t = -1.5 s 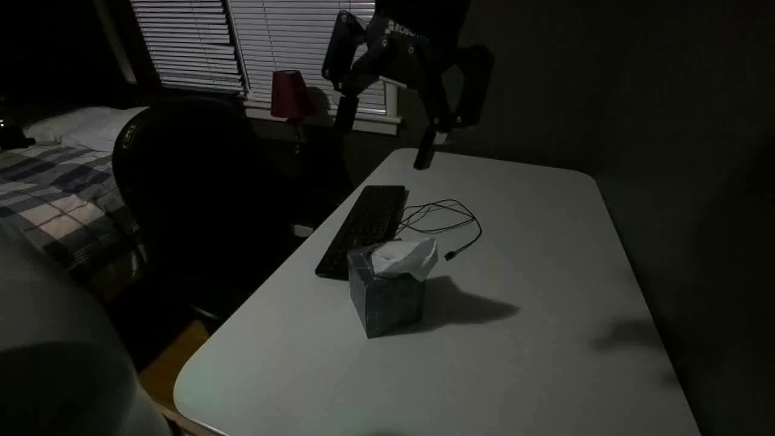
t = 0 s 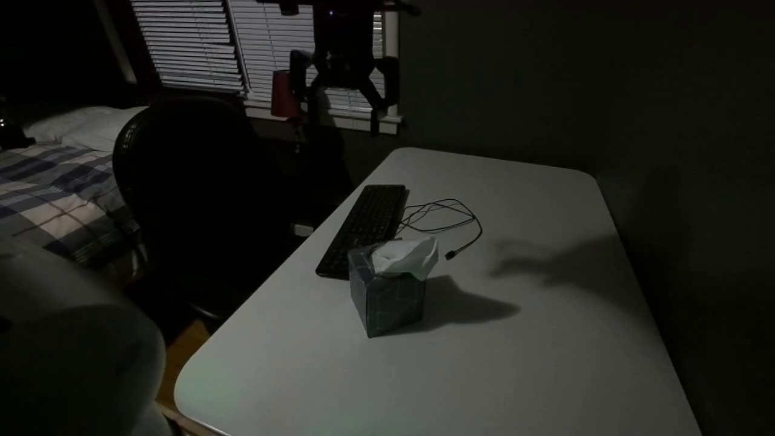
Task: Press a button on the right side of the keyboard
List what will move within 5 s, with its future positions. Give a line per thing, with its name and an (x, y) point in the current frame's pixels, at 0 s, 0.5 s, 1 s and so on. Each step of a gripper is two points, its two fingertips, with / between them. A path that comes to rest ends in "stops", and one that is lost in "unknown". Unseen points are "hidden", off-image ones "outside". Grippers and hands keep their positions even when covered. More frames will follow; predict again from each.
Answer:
gripper: (374, 138)/(319, 132) (364, 169)/(322, 164) (367, 174)/(334, 166) (367, 172)/(335, 165) (369, 166)/(338, 162) (361, 180)/(348, 179) (365, 192)/(364, 192) (373, 202)/(372, 202) stops

